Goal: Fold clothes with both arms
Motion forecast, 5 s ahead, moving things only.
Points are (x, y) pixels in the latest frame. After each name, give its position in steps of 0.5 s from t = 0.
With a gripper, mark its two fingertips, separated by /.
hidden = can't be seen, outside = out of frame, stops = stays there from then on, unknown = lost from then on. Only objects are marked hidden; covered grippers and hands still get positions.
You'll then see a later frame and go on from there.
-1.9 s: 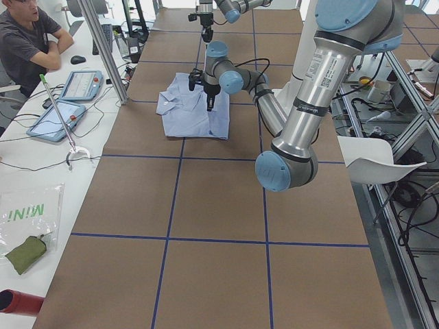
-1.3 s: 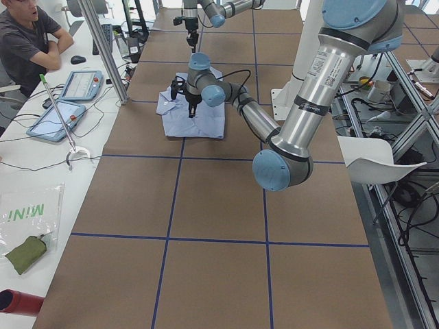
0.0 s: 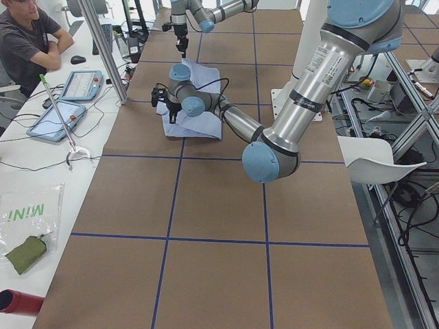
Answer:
robot's left gripper: (172, 123)/(172, 123) (169, 127)/(169, 127) (168, 128)/(168, 128) (168, 126)/(168, 126) (167, 127)/(168, 125) (167, 131)/(169, 117) (167, 127)/(170, 112) stops
robot's right gripper: (185, 58)/(185, 58) (185, 60)/(185, 60) (185, 61)/(185, 61) (185, 61)/(185, 61) (184, 61)/(185, 60) (182, 61)/(187, 56) (198, 63)/(202, 58) (213, 71)/(215, 66) (214, 75)/(215, 69) (213, 75)/(214, 71) (214, 76)/(215, 73)

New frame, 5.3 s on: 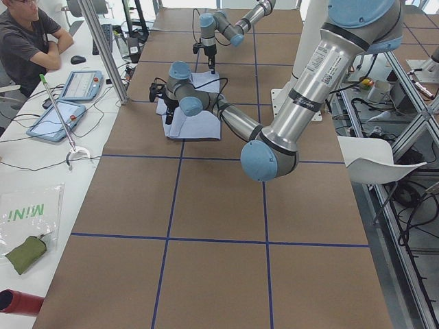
light blue shirt: (191, 105) (191, 105) (191, 105) (191, 105) (192, 105) (192, 104) (201, 97) (215, 92) (229, 87) (241, 82) (241, 82)
robot's right gripper: (214, 74)/(214, 74) (213, 74)/(213, 72) (212, 75)/(213, 71) (212, 74)/(213, 72) (213, 73)/(213, 73) (217, 71)/(217, 71) (229, 62)/(229, 62) (249, 58)/(249, 58) (267, 56)/(267, 56) (279, 57)/(279, 57) (274, 58)/(275, 54)

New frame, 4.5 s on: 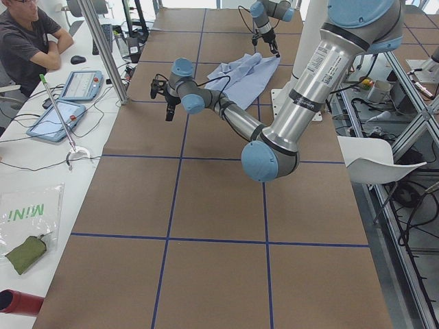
robot's left gripper: (168, 121)/(170, 106) (169, 120)/(171, 105) (190, 111)/(192, 96) (222, 105)/(220, 91) (235, 110)/(231, 96) (237, 113)/(233, 101) (237, 115)/(233, 103) (237, 118)/(233, 106) (237, 117)/(233, 106) (236, 116)/(234, 108) (235, 113)/(235, 111)
robot's right gripper: (279, 57)/(279, 57) (276, 58)/(276, 54) (253, 53)/(256, 48) (236, 44)/(241, 40) (233, 43)/(238, 40) stops

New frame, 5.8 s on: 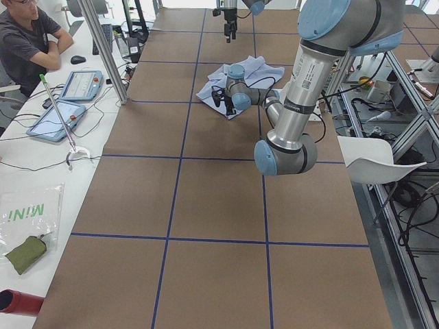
light blue shirt: (238, 84) (229, 88) (220, 92) (210, 95) (205, 96) stops
robot's left gripper: (229, 114)/(229, 114) (208, 113)/(208, 112) (186, 110)/(185, 110) (168, 108)/(168, 108) (160, 105)/(160, 104) (159, 104)/(159, 102) (159, 110)/(159, 96) (159, 117)/(161, 102) (168, 116)/(171, 100) (171, 119)/(175, 103) (172, 119)/(175, 103)
robot's right gripper: (229, 43)/(234, 40) (228, 43)/(233, 39) (227, 42)/(232, 39) (226, 42)/(231, 39) (225, 41)/(230, 38) (223, 39)/(228, 37) (214, 41)/(219, 40) (210, 53)/(215, 50) (211, 72)/(214, 64) (210, 92)/(212, 80) (212, 99)/(213, 86)

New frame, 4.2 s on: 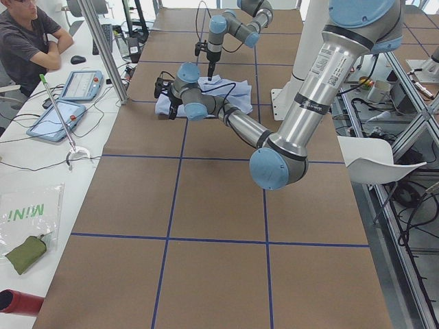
robot's left gripper: (170, 117)/(173, 101) (172, 120)/(175, 103) (173, 119)/(176, 103) (175, 116)/(177, 100) (176, 116)/(178, 99) (176, 114)/(178, 98) (181, 110)/(182, 94) stops
robot's right gripper: (210, 80)/(213, 70) (210, 97)/(211, 85) (214, 98)/(214, 85) (217, 99)/(216, 85) (218, 97)/(217, 84) (217, 92)/(215, 78) (216, 75)/(213, 62) (217, 66)/(214, 54) (223, 72)/(219, 61) (229, 80)/(224, 69) (227, 85)/(222, 74)

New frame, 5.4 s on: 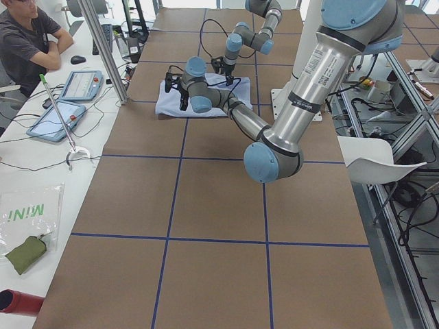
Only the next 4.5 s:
robot's left gripper: (181, 108)/(183, 92) (182, 107)/(183, 91) (183, 104)/(184, 88) (182, 104)/(184, 87) (182, 105)/(184, 89) (182, 105)/(184, 89) (182, 106)/(184, 89) (190, 107)/(191, 91) (213, 108)/(212, 92) (235, 111)/(231, 97)
robot's right gripper: (227, 86)/(222, 74) (222, 81)/(218, 70) (216, 72)/(212, 61) (213, 69)/(210, 58) (209, 74)/(206, 64) (209, 74)/(206, 64) (207, 72)/(204, 62) (210, 65)/(208, 57) (219, 61)/(218, 54) (223, 60)/(222, 53)

